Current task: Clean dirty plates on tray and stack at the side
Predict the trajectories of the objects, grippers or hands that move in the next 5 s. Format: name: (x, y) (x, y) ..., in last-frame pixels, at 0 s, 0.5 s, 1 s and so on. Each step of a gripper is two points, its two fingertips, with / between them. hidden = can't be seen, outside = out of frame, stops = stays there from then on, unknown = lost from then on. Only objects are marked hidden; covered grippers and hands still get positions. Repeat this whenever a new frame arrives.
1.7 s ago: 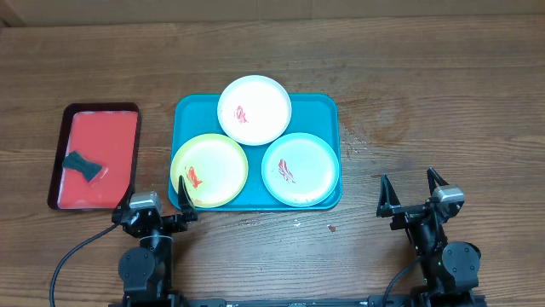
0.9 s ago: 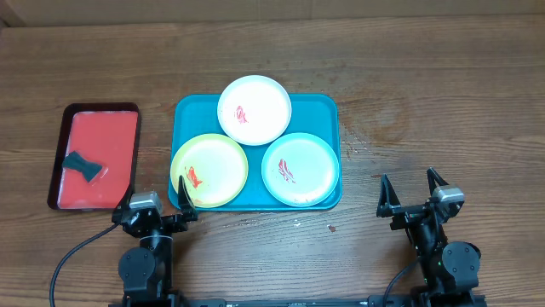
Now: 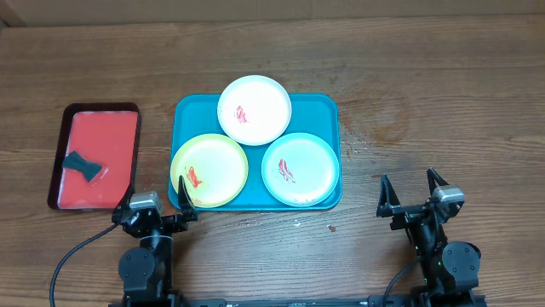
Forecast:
robot's left gripper: (134, 184)/(179, 177) (134, 184)/(179, 177) (134, 184)/(179, 177) (134, 184)/(179, 177) (135, 183)/(181, 176) (139, 165)/(190, 177) (78, 154)/(137, 139) (71, 101)/(122, 82) (91, 132)/(129, 105) (48, 146)/(83, 112) (55, 169)/(82, 135)

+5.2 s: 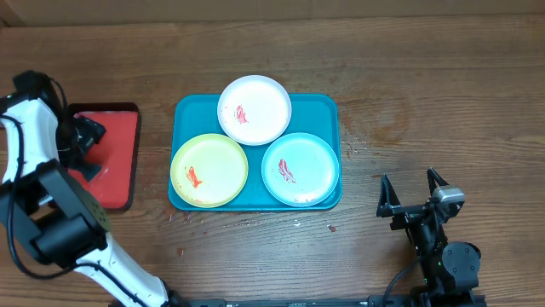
dark green and pink sponge: (83, 166) (83, 166) hidden (83, 156) (84, 155) (91, 156) (99, 158) stops
robot's left gripper: (71, 176)/(97, 144) (89, 182)/(111, 157) (100, 171)/(101, 171) (80, 173)/(108, 146) (78, 171)/(99, 143) (89, 161)/(89, 161) (94, 172)/(120, 144) (96, 156)/(99, 153) (96, 180)/(122, 151) (116, 164)/(116, 164) (89, 173)/(115, 145)

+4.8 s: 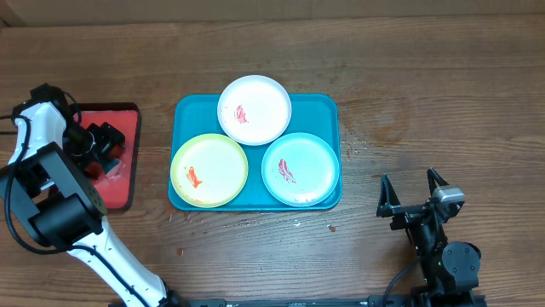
dark green and pink sponge: (102, 159) (102, 160) (102, 160) (100, 160) (94, 159) (70, 130) (75, 125) (71, 121) (89, 120) (170, 135) (216, 157)
robot's left gripper: (97, 177)/(123, 148) (99, 159)/(100, 158) (102, 182)/(121, 160) (91, 180)/(117, 152) (100, 169)/(100, 169) (66, 129)/(66, 129) (86, 135)/(86, 135) (100, 146)/(100, 146) (73, 106)/(74, 106) (189, 137)/(189, 137) (209, 162)/(221, 159)

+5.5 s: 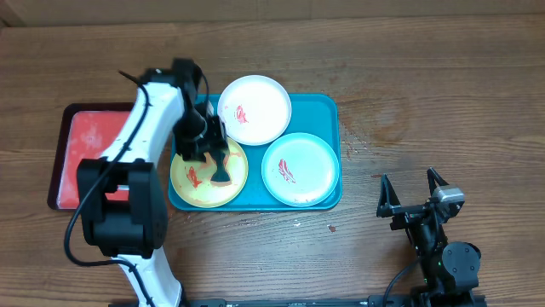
dark green and pink sponge: (219, 165) (219, 165) (219, 165) (219, 165) (219, 165) (220, 165) (220, 165) (221, 165) (221, 165) (217, 166) (201, 170)
robot's left gripper: (204, 155)/(225, 148) (122, 109)/(160, 86) (122, 108)/(160, 85) (126, 108)/(163, 84) (128, 110)/(164, 85) (129, 112)/(165, 88) (129, 115)/(166, 91) (160, 134)/(182, 124) (185, 157)/(213, 145) (211, 164)/(226, 159) (217, 169)/(219, 169)
robot's right gripper: (384, 175)/(428, 170) (400, 166)/(448, 160) (443, 199)/(509, 179) (408, 105)/(469, 83) (283, 94)/(305, 89) (246, 140)/(262, 138) (238, 161)/(253, 157) (247, 161)/(251, 160) stops

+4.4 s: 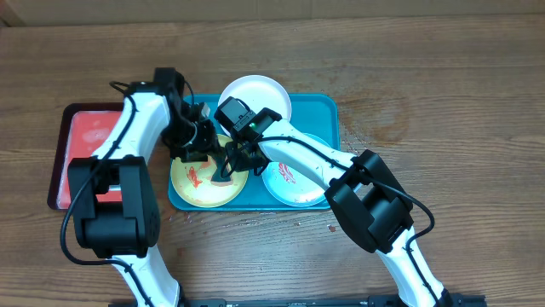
dark green and pink sponge: (221, 165) (204, 169) (188, 173) (191, 168) (208, 159) (189, 147) (152, 134) (99, 133) (85, 142) stops
yellow plate: (209, 171) (209, 171) (209, 171) (209, 170) (209, 169) (209, 169) (208, 160) (206, 124) (210, 110) (208, 111) (203, 125)
robot's left gripper: (208, 158)/(222, 154) (218, 169)/(223, 167) (188, 175)/(188, 175) (180, 163)/(180, 163) (213, 155)/(214, 155) (177, 174)/(178, 174) (149, 121)/(149, 121) (89, 136)/(89, 136) (83, 142)/(83, 142) stops
robot's right gripper: (246, 163)/(250, 162) (246, 163)/(249, 163) (246, 164)/(249, 163) (246, 163)/(249, 162) (246, 163)/(249, 163) (247, 163)/(247, 163) (243, 150)/(243, 150) (238, 98)/(238, 98) (219, 88)/(219, 88) (214, 93)/(214, 93) (209, 102)/(209, 102)

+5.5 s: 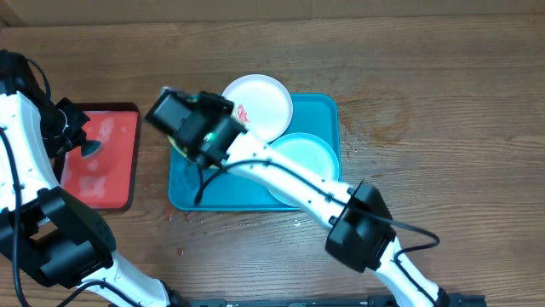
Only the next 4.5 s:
dark green and pink sponge: (85, 142) (85, 142) (86, 142) (87, 142) (88, 141) (97, 136) (98, 136) (98, 136) (105, 133) (127, 126)
yellow plate: (203, 130) (269, 109) (334, 96) (378, 106) (387, 108) stops
white plate: (255, 109) (255, 109) (255, 109) (255, 109) (255, 109) (255, 109) (255, 109) (246, 118) (223, 141) (218, 146)
robot's left gripper: (83, 142)/(83, 142) (83, 142)/(84, 141) (84, 141)/(84, 141) (85, 141)/(85, 141) (86, 140)/(86, 140) (95, 136)/(95, 135) (96, 136)/(96, 135) (96, 135)/(96, 135) (104, 131)/(105, 130) (127, 122)/(127, 122)
robot's right gripper: (220, 105)/(220, 105) (295, 92)/(295, 92) (396, 105)/(396, 105) (414, 119)/(425, 124) (378, 65)/(402, 73) (277, 84)/(303, 73) (283, 95)/(297, 89) (279, 102)/(279, 102) (253, 130)/(256, 128) (249, 131)/(253, 129)

